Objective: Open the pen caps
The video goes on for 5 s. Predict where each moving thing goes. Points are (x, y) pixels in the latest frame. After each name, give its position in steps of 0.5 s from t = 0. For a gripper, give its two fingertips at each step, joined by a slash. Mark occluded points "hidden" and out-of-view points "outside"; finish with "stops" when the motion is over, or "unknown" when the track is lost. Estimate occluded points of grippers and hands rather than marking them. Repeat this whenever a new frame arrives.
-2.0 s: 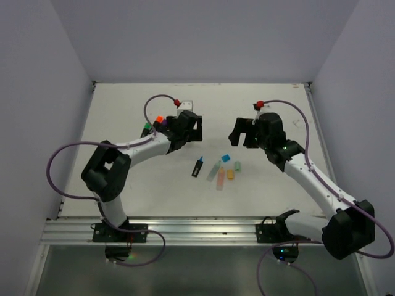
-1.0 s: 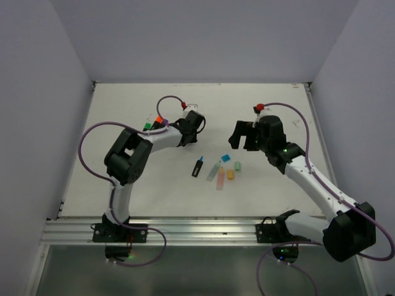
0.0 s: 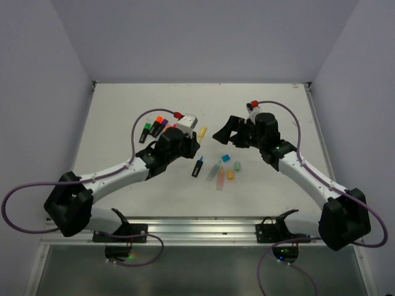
yellow highlighter: (199, 140) (206, 147) (208, 147) (210, 148) (206, 147) (205, 149) (204, 151) (205, 156) (207, 165) (207, 169) (193, 152)
yellow cap: (203, 131) (211, 139) (213, 139) (214, 139) (211, 136) (210, 136) (209, 137) (211, 137) (225, 120) (236, 107) (228, 130)
robot's left gripper: (195, 144)/(199, 145) (203, 147)/(207, 150) (206, 147)/(210, 150) (199, 145)/(214, 154) (199, 142)/(210, 151) (205, 149)/(210, 155) (207, 151)/(209, 154) (207, 157)/(208, 159) (209, 158)/(210, 161) (206, 174)/(208, 175) (189, 154)/(192, 154)
robot's right gripper: (214, 136)/(229, 138) (207, 134)/(220, 137) (210, 136)/(214, 137) (210, 137)/(213, 137) (206, 137)/(208, 137) (204, 139)/(206, 138) (204, 140)/(205, 138) (205, 144)/(207, 142) (213, 139)/(214, 137) (230, 108)/(233, 106) (223, 134)/(227, 134)

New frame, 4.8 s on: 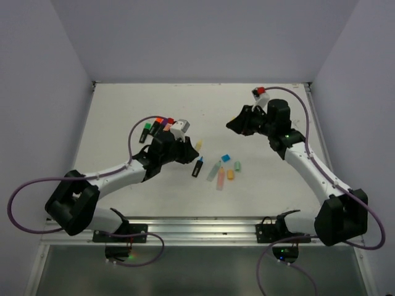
yellow highlighter: (196, 149) (188, 157) hidden (185, 162) stops
yellow cap: (232, 121) (219, 147) (213, 154) stops
black and pink highlighter: (170, 133) (170, 133) (170, 133) (170, 133) hidden hidden hidden hidden (181, 149) (186, 148) (193, 148)
pink cap: hidden (175, 127) (175, 127) (175, 127) hidden hidden hidden hidden (185, 141) (190, 141) (197, 140)
robot's left gripper: (195, 153)/(198, 154) (183, 161)/(186, 161) (183, 161)/(188, 162) (180, 159)/(193, 161) (164, 148)/(184, 151) (157, 128)/(175, 132) (164, 134)/(176, 138) (169, 134)/(175, 136) (176, 144)/(181, 145) (186, 146)/(191, 148) (193, 149)/(197, 151)
robot's right gripper: (227, 125)/(231, 124) (214, 151)/(218, 150) (212, 155)/(216, 155) (211, 154)/(217, 154) (208, 152)/(224, 151) (212, 134)/(231, 132) (215, 137)/(235, 134) (216, 141)/(236, 138) (215, 141)/(234, 139) (207, 139)/(224, 141) (201, 135)/(215, 139)

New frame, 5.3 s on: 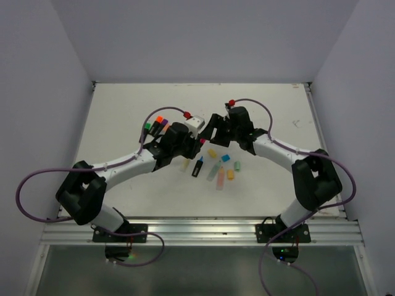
black and pink highlighter: (198, 147) (197, 148) (197, 147) (198, 144) (197, 143) (197, 145) (198, 148) (201, 148) (205, 145) (218, 127) (227, 115)
pink cap: (202, 139) (202, 139) (202, 138) (202, 135) (201, 133) (201, 135) (203, 138) (206, 139) (211, 136) (226, 119) (237, 108)
robot's left gripper: (195, 147)/(199, 149) (195, 146)/(199, 148) (189, 143)/(201, 150) (189, 141)/(197, 147) (196, 145)/(200, 150) (198, 148)/(200, 149) (199, 152)/(201, 154) (201, 153)/(202, 154) (204, 152)/(205, 154) (205, 160)/(205, 161) (200, 165)/(204, 171)
robot's right gripper: (199, 136)/(210, 141) (201, 137)/(203, 137) (200, 138)/(202, 139) (202, 133)/(204, 133) (200, 132)/(201, 131) (200, 132)/(200, 131) (202, 136)/(203, 135) (207, 136)/(208, 135) (212, 134)/(212, 133) (228, 117)/(229, 117) (238, 106)/(239, 105)

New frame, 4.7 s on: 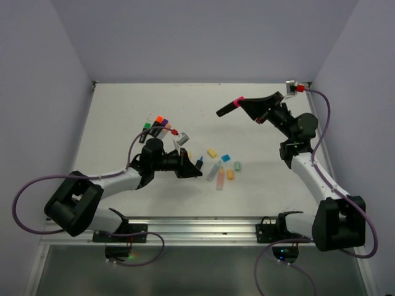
black and pink highlighter: (229, 108) (225, 121) (210, 140) (206, 143) (204, 145) (205, 149) (206, 150) (208, 149) (210, 148) (206, 166) (200, 167)
pink cap: (239, 102) (235, 114) (216, 131) (212, 134) (210, 135) (210, 139) (212, 140) (214, 139) (216, 139) (236, 108) (245, 99)
robot's left gripper: (202, 173)/(202, 173) (198, 153)/(205, 163) (203, 138)/(210, 148) (204, 140)/(209, 147) (208, 145)/(208, 146) (207, 148)/(208, 149) (209, 152)/(210, 153) (212, 151)/(212, 153) (213, 151)/(214, 152) (204, 187)/(204, 188) (203, 164)/(204, 165)
robot's right gripper: (240, 100)/(241, 99) (235, 113)/(236, 112) (215, 131)/(216, 130) (210, 134)/(211, 133) (209, 134)/(210, 133) (210, 136)/(210, 135) (213, 138)/(213, 137) (216, 137)/(216, 135) (217, 135)/(218, 133) (250, 85)/(252, 83) (244, 98)/(246, 97)

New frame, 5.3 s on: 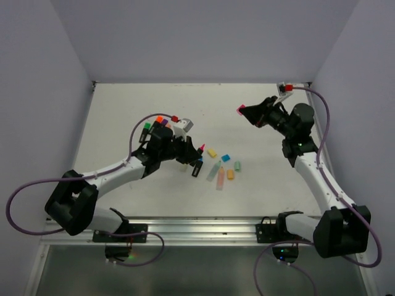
black and pink highlighter: (197, 155) (197, 150) stops
pink cap: (241, 110) (229, 128) (220, 141) stops
robot's left gripper: (199, 155)/(200, 155) (197, 147)/(199, 148) (200, 146)/(201, 147) (199, 148)/(202, 148) (194, 144)/(205, 146) (176, 132)/(196, 135) (148, 132)/(167, 134) (154, 134)/(167, 136) (158, 135)/(168, 137) (169, 143)/(176, 144) (172, 142)/(178, 143)
robot's right gripper: (240, 109)/(242, 108) (225, 129)/(227, 129) (219, 142)/(221, 143) (218, 143)/(220, 143) (217, 141)/(225, 141) (222, 131)/(238, 132) (229, 128)/(247, 129) stops

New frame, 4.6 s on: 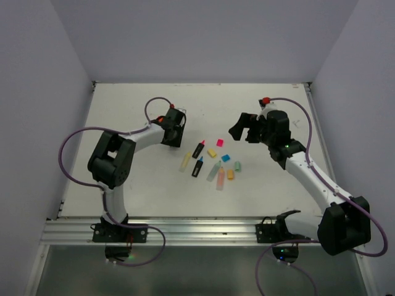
robot's left gripper: (170, 144)/(177, 145) (173, 142)/(178, 143) (180, 149)/(184, 150) (195, 145)/(199, 147) (196, 145)/(200, 147) (196, 144)/(200, 147) (192, 142)/(205, 151) (193, 137)/(201, 145) (201, 142)/(203, 146) (202, 144)/(204, 148) (204, 144)/(205, 146)
robot's right gripper: (230, 130)/(248, 131) (230, 130)/(248, 131) (221, 133)/(238, 134) (203, 131)/(217, 133) (201, 132)/(211, 134) (202, 132)/(207, 134) (202, 130)/(205, 130) (197, 130)/(199, 129) (198, 130)/(199, 128) (202, 127)/(203, 124) (201, 127)/(202, 124)

